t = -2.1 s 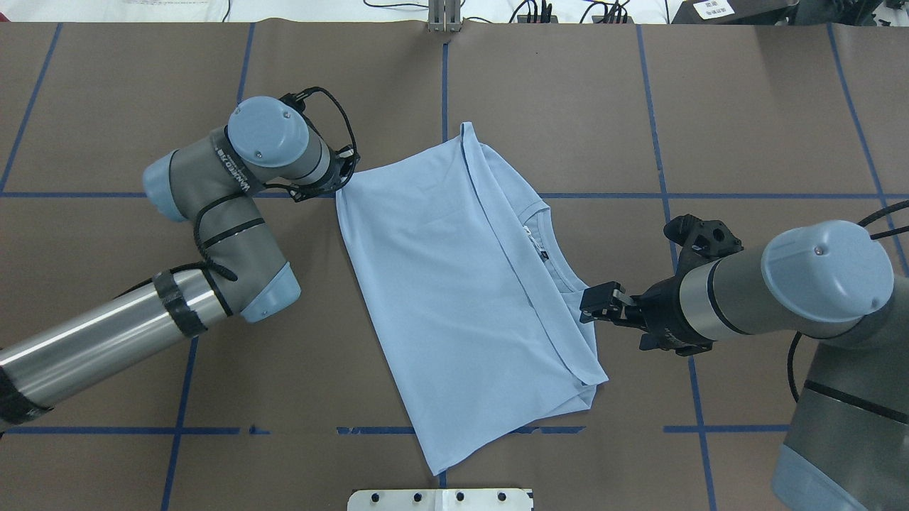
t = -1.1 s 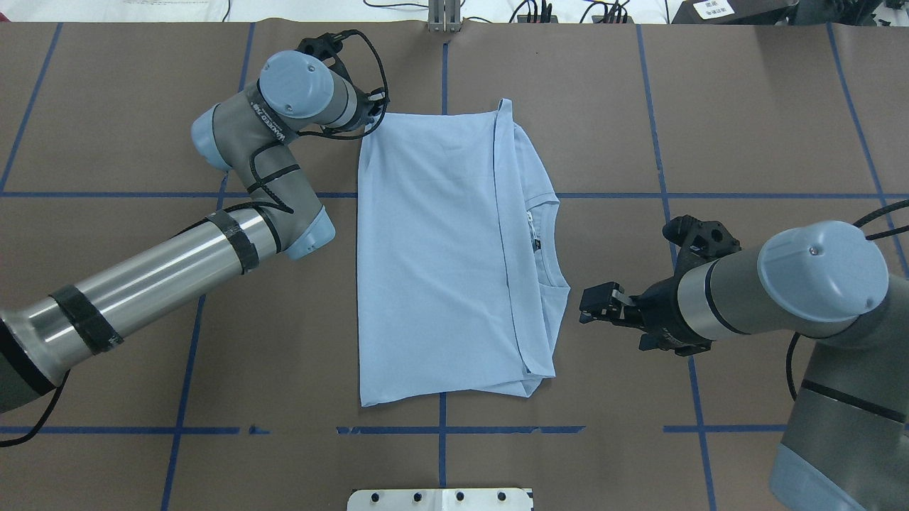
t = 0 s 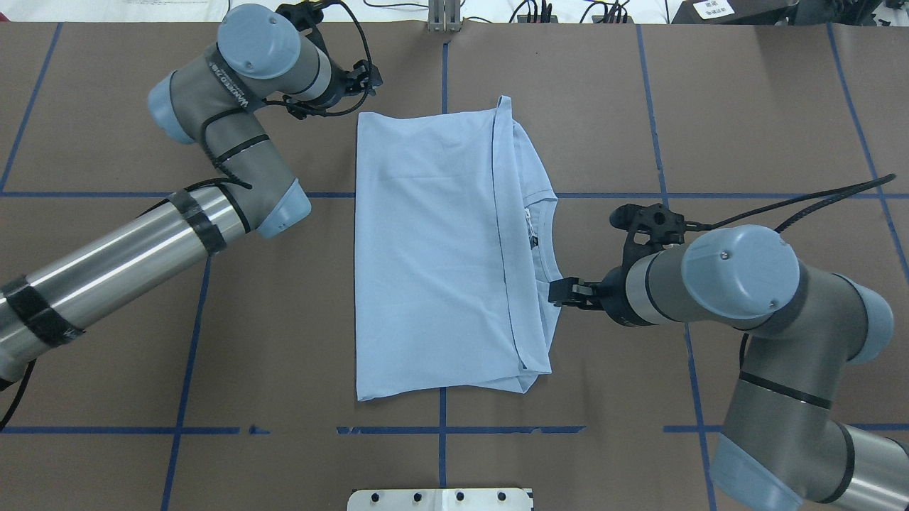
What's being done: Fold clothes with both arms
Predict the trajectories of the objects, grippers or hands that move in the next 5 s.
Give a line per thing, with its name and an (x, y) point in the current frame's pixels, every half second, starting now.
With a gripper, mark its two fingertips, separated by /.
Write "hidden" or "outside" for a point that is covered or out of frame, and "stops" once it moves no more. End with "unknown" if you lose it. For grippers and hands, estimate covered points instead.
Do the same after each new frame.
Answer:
robot's left gripper: (327, 110)/(371, 92) (300, 122)/(347, 103) (296, 124)/(343, 105) (292, 128)/(338, 109) (290, 133)/(336, 114) stops
robot's right gripper: (559, 301)/(615, 311) (527, 303)/(584, 305) (503, 310)/(559, 312) (494, 319)/(543, 316) (507, 332)/(539, 316) (506, 358)/(533, 340) (510, 359)/(531, 343) (520, 356)/(533, 345) (518, 356)/(532, 345) (515, 358)/(529, 346) (516, 364)/(529, 352)

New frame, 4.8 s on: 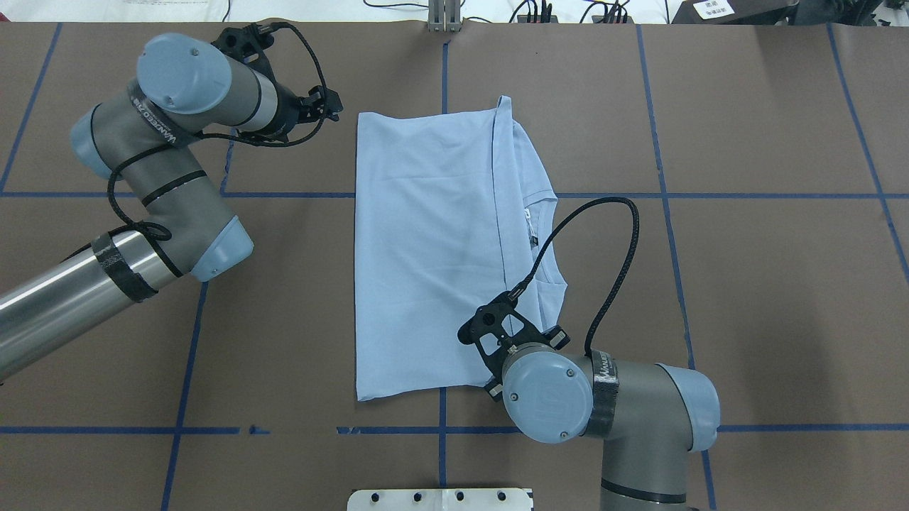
light blue T-shirt: (452, 251) (452, 251) (452, 251) (452, 252) (460, 259) (470, 270) stops
robot's left gripper: (288, 135)/(334, 117) (288, 135)/(334, 117) (289, 135)/(335, 116) (290, 135)/(336, 117) (289, 136)/(335, 117) (289, 137)/(335, 118) (291, 143)/(337, 125) (301, 235)/(346, 209) (340, 373)/(385, 340) (353, 417)/(396, 385) (355, 414)/(393, 387)
robot's right gripper: (515, 361)/(529, 349) (516, 367)/(529, 356) (523, 355)/(524, 355) (537, 340)/(538, 340) (585, 371)/(585, 371) (571, 352)/(585, 351) (540, 317)/(593, 317) (523, 297)/(580, 302) stops

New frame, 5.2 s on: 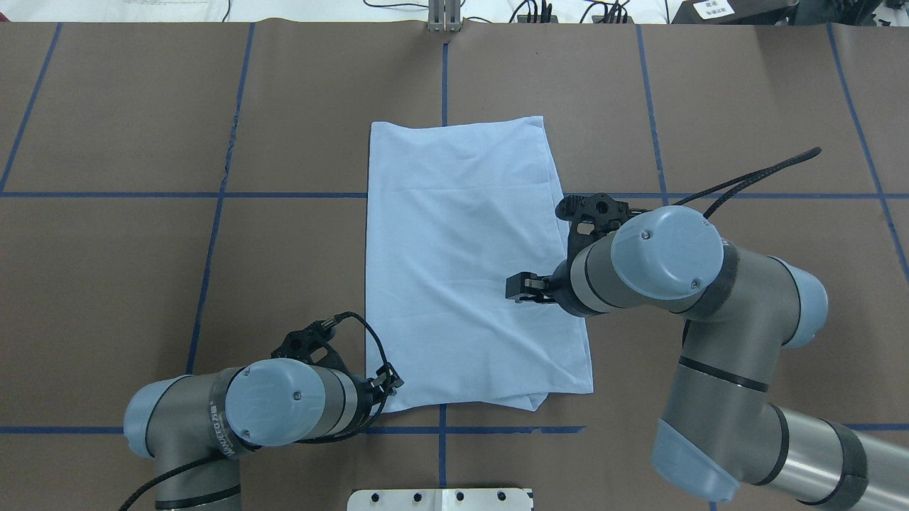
robot's left gripper: (358, 413)/(391, 389) (361, 412)/(391, 390) (365, 410)/(389, 392) (369, 409)/(390, 394) (375, 405)/(385, 398) (381, 402)/(382, 401) stops
robot's right gripper: (519, 297)/(576, 303) (520, 297)/(577, 303) (521, 296)/(577, 302) (522, 297)/(578, 302) (523, 297)/(579, 303) (524, 300)/(580, 308) (514, 334)/(567, 358) (518, 372)/(568, 399) (520, 377)/(569, 404) (520, 377)/(569, 403) (523, 380)/(562, 400)

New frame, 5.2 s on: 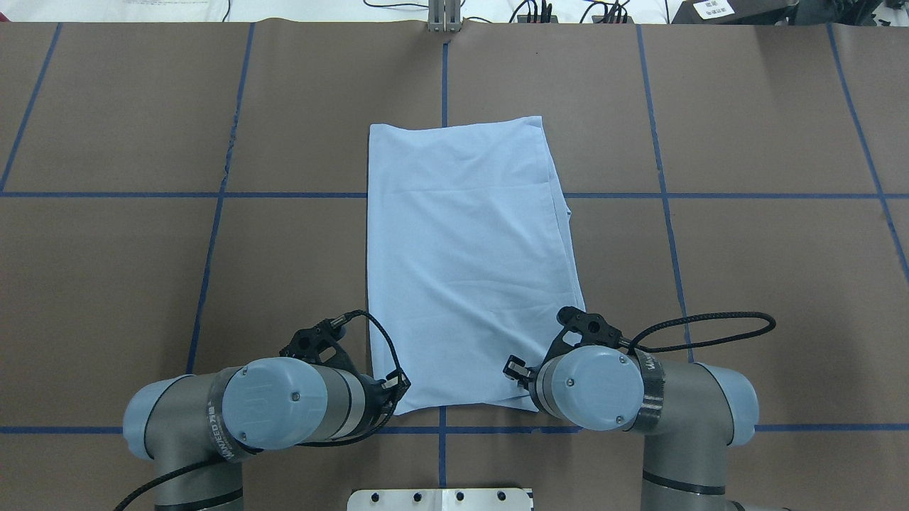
light blue T-shirt: (470, 270) (471, 274) (468, 282) (461, 313) (457, 305) (457, 274) (455, 257) stops
robot's left gripper: (389, 403)/(390, 402) (390, 404)/(391, 403) (388, 404)/(389, 403) (373, 446)/(374, 445) (365, 436)/(367, 435) (369, 312)/(370, 311) (351, 194)/(355, 191) (305, 162)/(346, 133) (272, 144)/(318, 117) (103, 93)/(159, 86) outside
robot's right gripper: (523, 380)/(556, 397) (532, 383)/(536, 385) (525, 381)/(528, 383) (514, 416)/(518, 418) (515, 394)/(518, 396) (505, 289)/(509, 291) (491, 188)/(499, 193) (487, 141)/(530, 163) (497, 180)/(548, 193) (620, 135)/(679, 129) (851, 150)/(908, 136)

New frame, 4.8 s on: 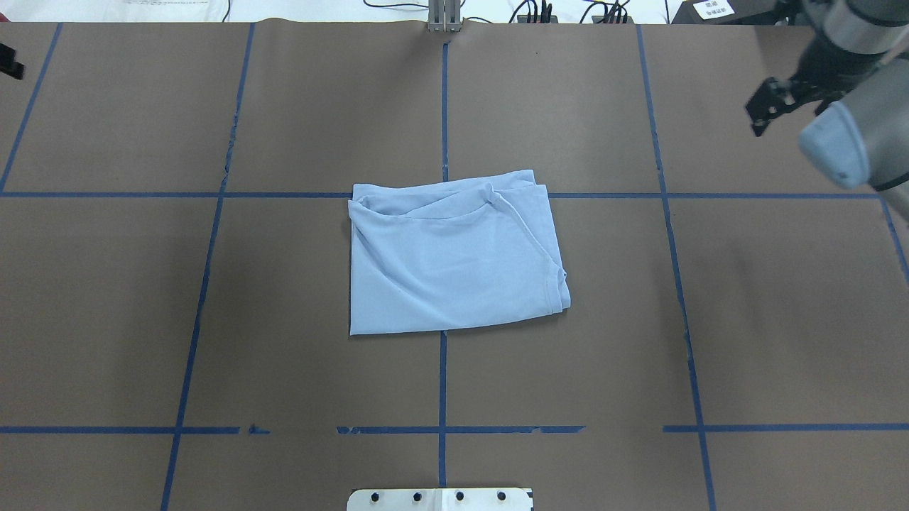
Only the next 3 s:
robot's left gripper: outside/(11, 74) outside outside outside outside stops
robot's right gripper: (760, 133)/(819, 120) outside outside outside outside outside outside

